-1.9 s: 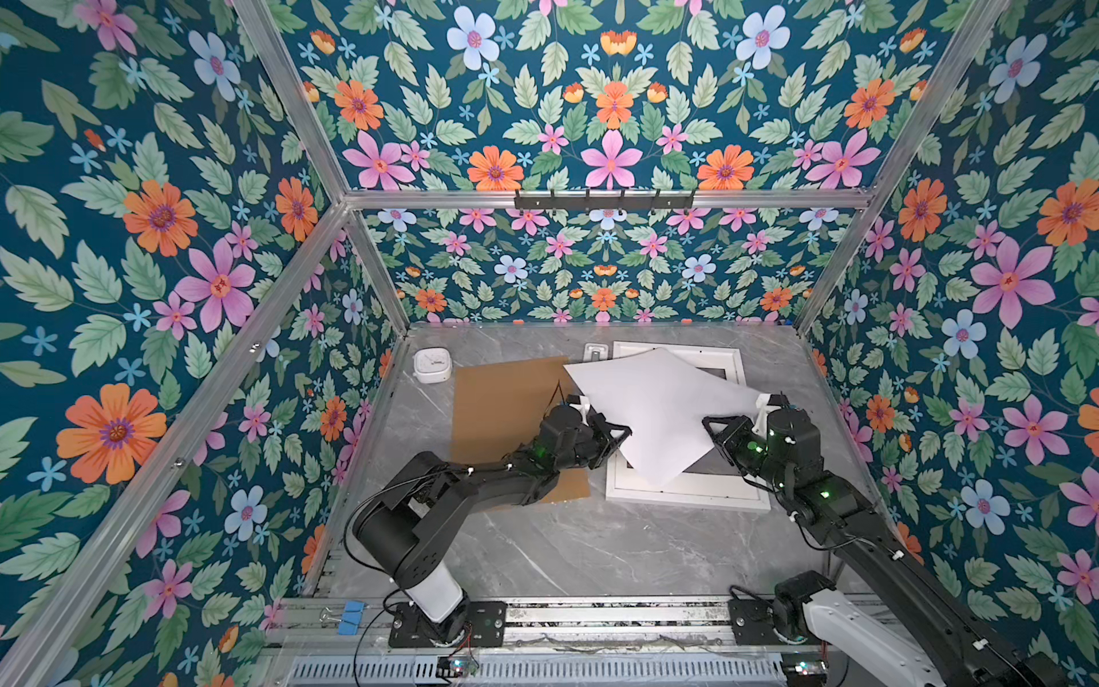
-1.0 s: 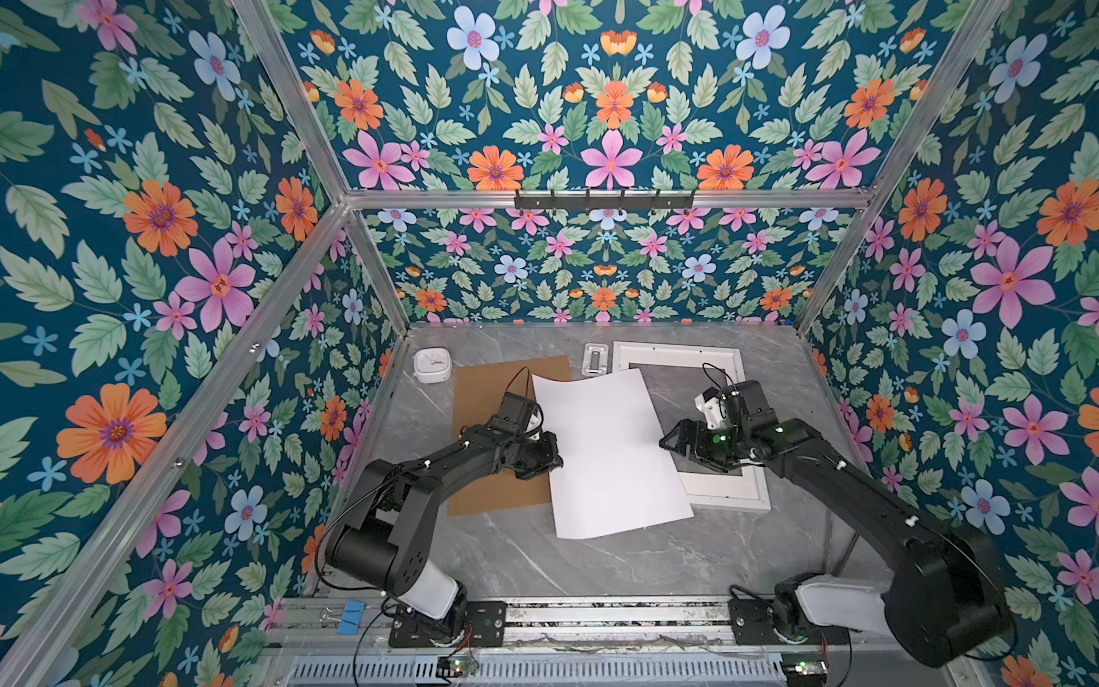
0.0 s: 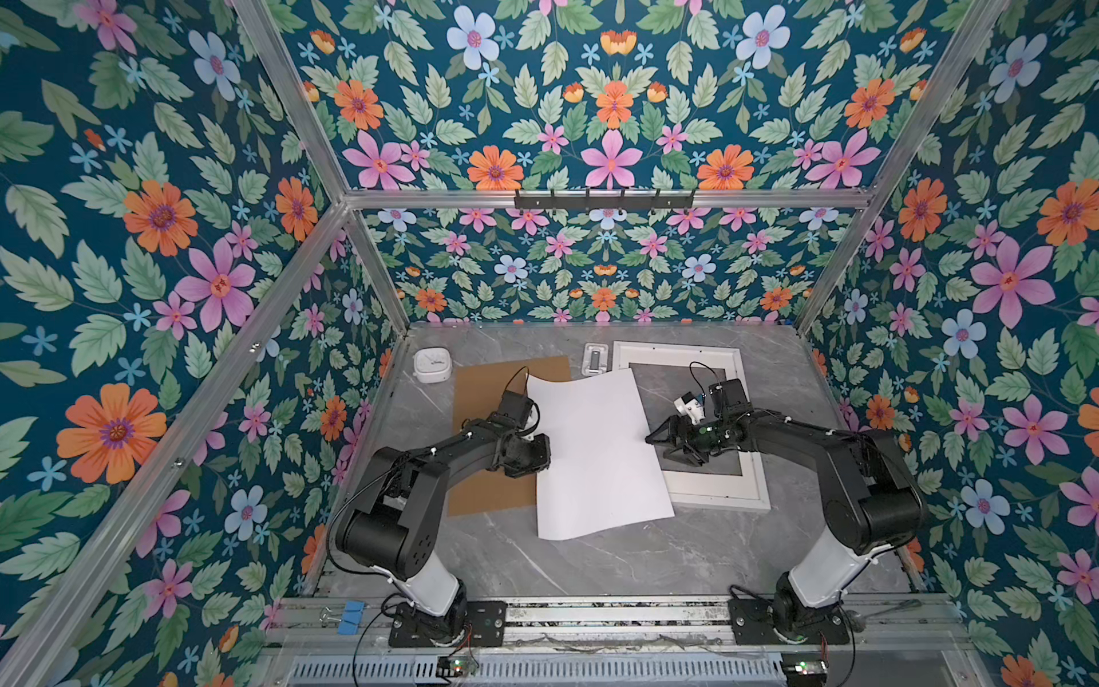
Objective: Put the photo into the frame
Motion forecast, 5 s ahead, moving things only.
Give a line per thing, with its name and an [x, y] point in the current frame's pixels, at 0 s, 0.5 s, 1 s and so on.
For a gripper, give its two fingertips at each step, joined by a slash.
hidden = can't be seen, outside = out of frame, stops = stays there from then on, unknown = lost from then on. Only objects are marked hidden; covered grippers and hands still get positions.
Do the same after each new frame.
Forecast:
white photo sheet: [596, 452] [596, 452] [596, 452] [613, 430] [643, 413] [667, 401] [675, 399] [675, 402] [677, 406] [680, 413] [680, 416]
robot's left gripper: [547, 464]/[547, 464] [547, 464]/[547, 464] [548, 462]/[548, 462] [567, 439]/[567, 439] [598, 415]/[598, 415] [619, 404]/[619, 404] [628, 397]/[628, 397] [629, 398]/[629, 398] [628, 405]/[628, 405] [630, 414]/[630, 414] [632, 416]/[632, 416]
robot's right gripper: [648, 440]/[664, 454] [643, 443]/[653, 454] [642, 455]/[644, 457] [651, 439]/[652, 440] [688, 437]/[689, 438] [720, 428]/[721, 429] [719, 425]/[719, 426] [721, 430]/[725, 440] [725, 448]/[726, 450] [729, 462]/[729, 463] [727, 473]/[728, 475]

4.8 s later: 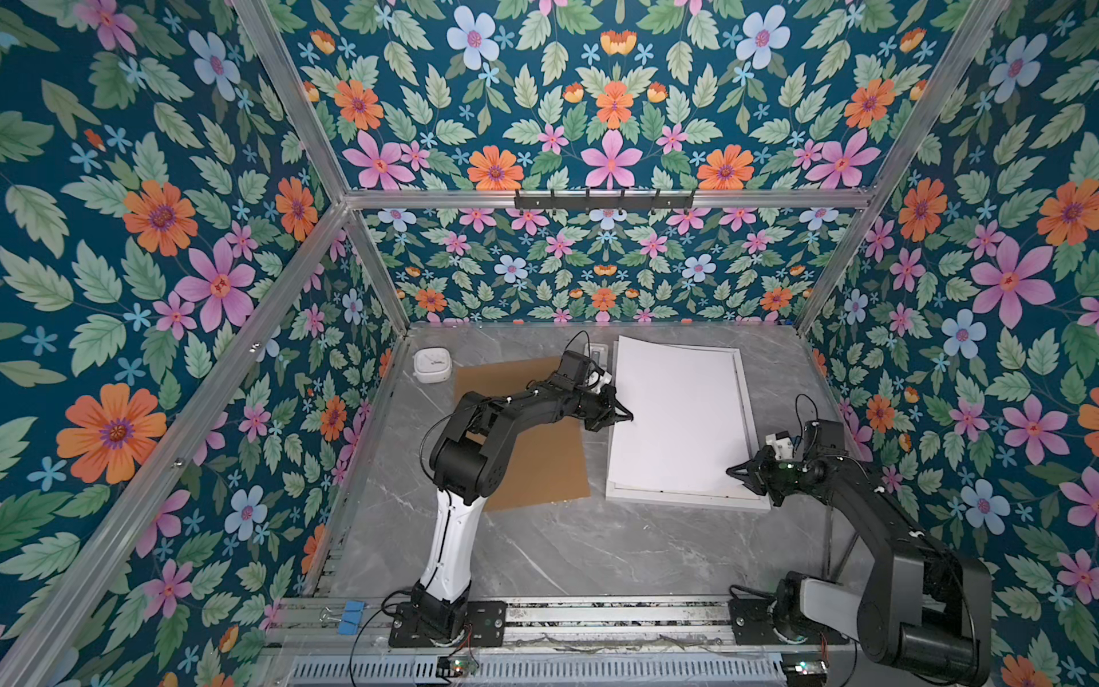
robot's left gripper: [631, 415]/[631, 415] [634, 417]/[634, 417] [635, 418]/[635, 418] [638, 414]/[638, 414] [640, 413]/[641, 412] [640, 413]/[641, 413] [634, 416]/[641, 409] [618, 411]/[628, 404] [607, 415]/[619, 409] [601, 416]/[614, 410] [589, 418]/[602, 412]
robot's right gripper: [728, 471]/[728, 473] [728, 473]/[729, 474] [732, 472]/[733, 473] [735, 466]/[736, 467] [737, 467]/[738, 468] [737, 469]/[737, 470] [736, 467]/[737, 468] [735, 468]/[736, 469] [733, 464]/[739, 475] [742, 463]/[754, 483] [746, 454]/[764, 478]

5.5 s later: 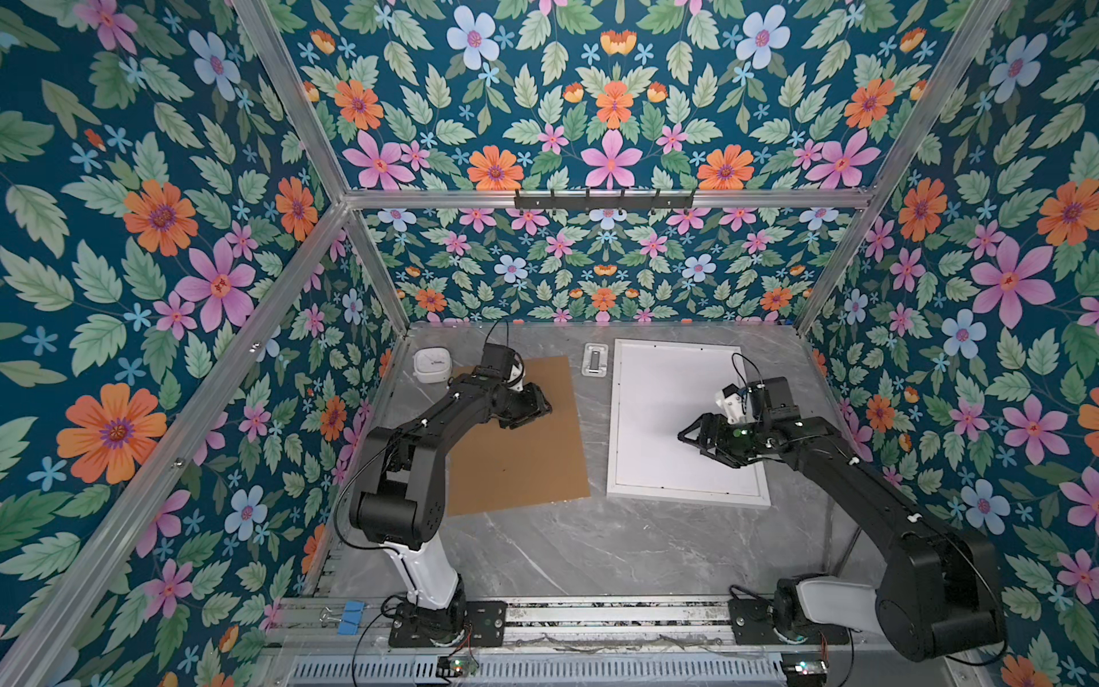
brown backing board: [515, 433] [515, 433] [515, 433] [525, 438] [540, 446] [551, 453] [555, 459] [554, 458] [551, 457] [541, 460] [532, 462]
robot's left gripper: [533, 417]/[549, 409] [449, 436]/[481, 421] [445, 447]/[478, 432] [456, 446]/[485, 433] [475, 455]/[503, 442] [487, 475]/[518, 461] [487, 476]/[521, 466] [489, 476]/[522, 468] [488, 466]/[522, 457] [496, 455]/[528, 444] [468, 468]/[503, 456]
robot's right gripper: [679, 436]/[700, 449] [602, 411]/[626, 417] [569, 410]/[594, 416] [562, 423]/[585, 429] [576, 436]/[602, 442] [593, 449]/[620, 455] [594, 442]/[621, 446] [591, 443]/[617, 448] [592, 444]/[617, 450] [589, 439]/[611, 448] [589, 436]/[610, 445]

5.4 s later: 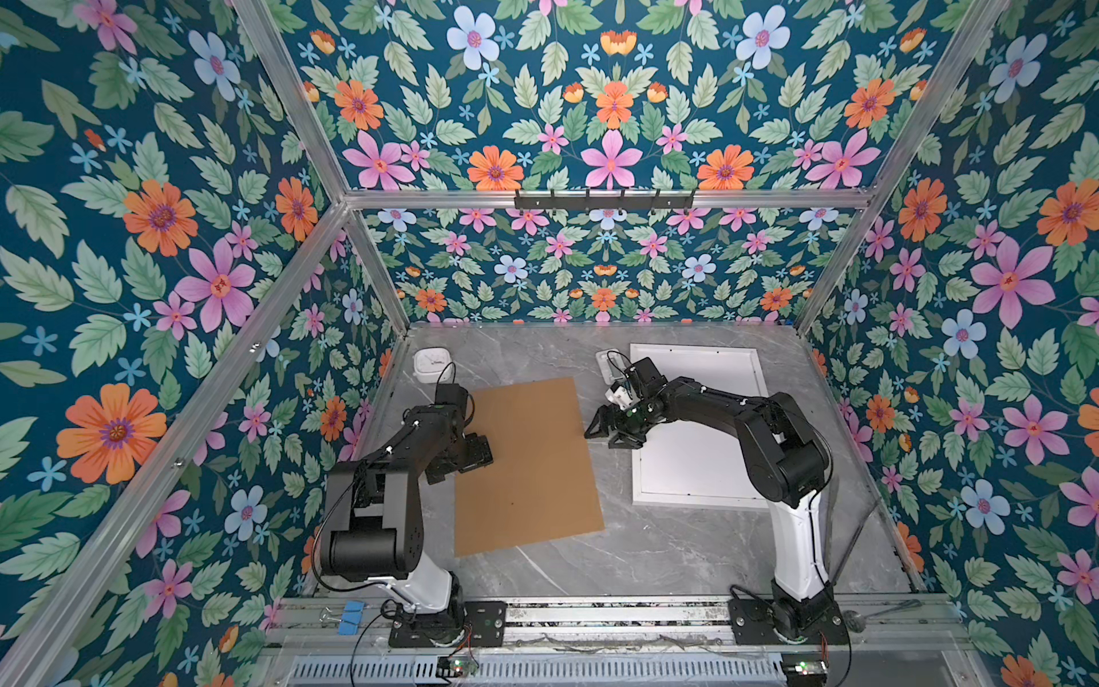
brown backing board: [524, 464] [531, 462] [538, 461] [543, 460] [543, 460] [543, 460] [544, 459] [547, 454] [548, 447] [549, 441] [549, 434]
robot's left gripper: [446, 477]/[484, 464] [460, 478]/[494, 464] [482, 478]/[512, 460] [468, 475]/[502, 461] [470, 487]/[504, 473] [478, 485]/[511, 472] [480, 481]/[514, 469] [484, 475]/[517, 462] [484, 460]/[517, 447] [489, 453]/[521, 439] [494, 444]/[522, 428]

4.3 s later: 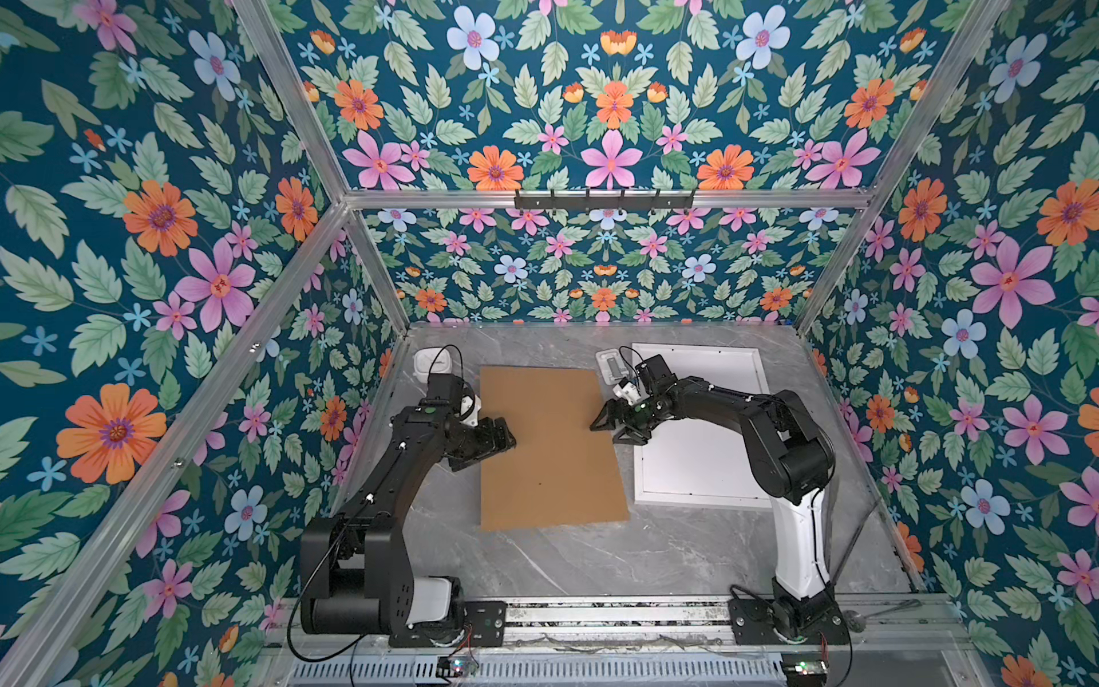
brown backing board: [549, 443] [549, 437] [549, 430] [551, 428] [550, 429] [562, 422] [583, 410] [604, 397] [634, 385] [645, 383] [648, 384]
robot's left gripper: [487, 456]/[519, 442] [491, 448]/[522, 433] [502, 430]/[527, 414] [517, 430]/[535, 413] [512, 432]/[521, 425] [516, 428]/[517, 427] [520, 408]/[520, 408] [553, 400]/[553, 400] [588, 389]/[588, 388] stops
robot's right gripper: [593, 432]/[614, 444] [595, 429]/[615, 441] [595, 426]/[614, 439] [590, 427]/[607, 440] [589, 427]/[606, 440] [597, 428]/[616, 440] [615, 407]/[638, 418] [673, 408]/[692, 427] [693, 406]/[700, 427] [696, 395]/[696, 409] [700, 395]/[700, 397]

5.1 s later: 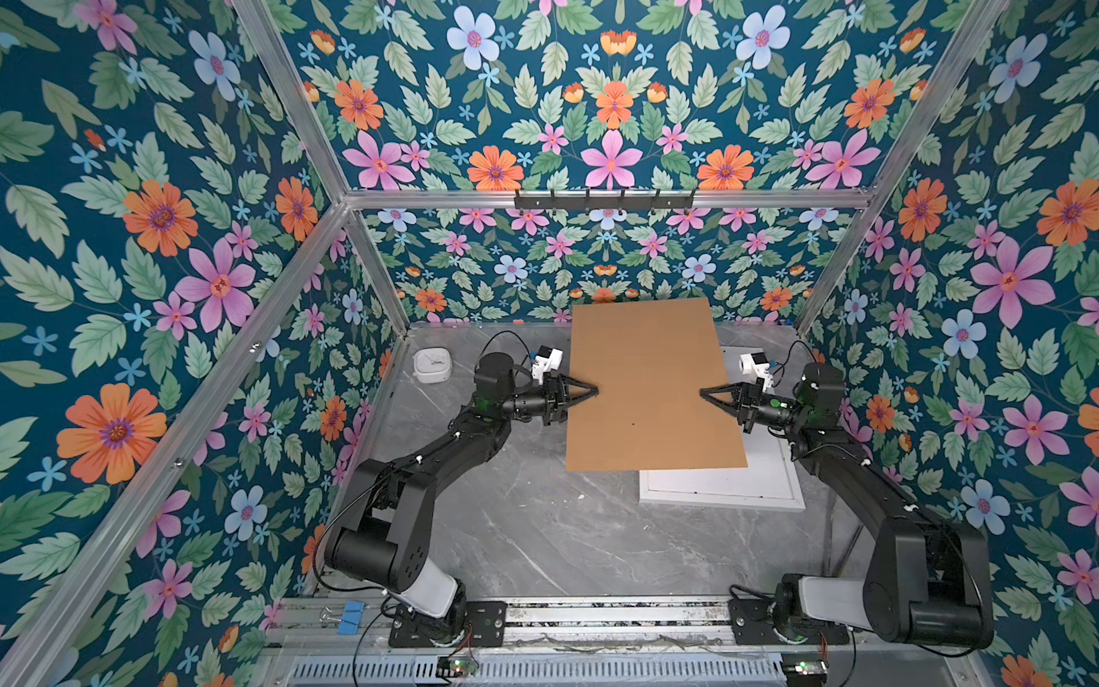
white photo sheet: [713, 419] [713, 419] [713, 419] [713, 419] [713, 419] [704, 421] [686, 424] [663, 427] [644, 429] stops
white picture frame: [713, 423] [713, 423] [713, 423] [713, 423] [713, 423] [704, 424] [686, 427] [663, 430] [644, 433] stops
brown backing board: [649, 385] [688, 377] [726, 372] [758, 380] [771, 385] [764, 388] [743, 394] [707, 403] [676, 412] [662, 417] [651, 416]
small white tape dispenser: hidden hidden [613, 366] [613, 366] [613, 366] [610, 366] [599, 367] [577, 369] [560, 371] stops
robot's left gripper: [593, 396]/[596, 387] [567, 409]/[585, 397] [592, 434]/[611, 428] [622, 433]/[642, 430] [629, 431]/[646, 429] [632, 432]/[643, 431] [607, 437]/[614, 436] [581, 443]/[587, 442] [563, 446]/[575, 445] [555, 443]/[575, 440] [549, 443]/[570, 437]
robot's right gripper: [702, 393]/[702, 394] [732, 385]/[732, 386] [769, 389]/[769, 390] [792, 398]/[793, 399] [796, 401]/[796, 402] [793, 404]/[794, 405] [776, 410]/[776, 411] [744, 410]/[744, 410] [716, 417]/[716, 418] [702, 414]/[703, 415] [691, 413]/[691, 414]

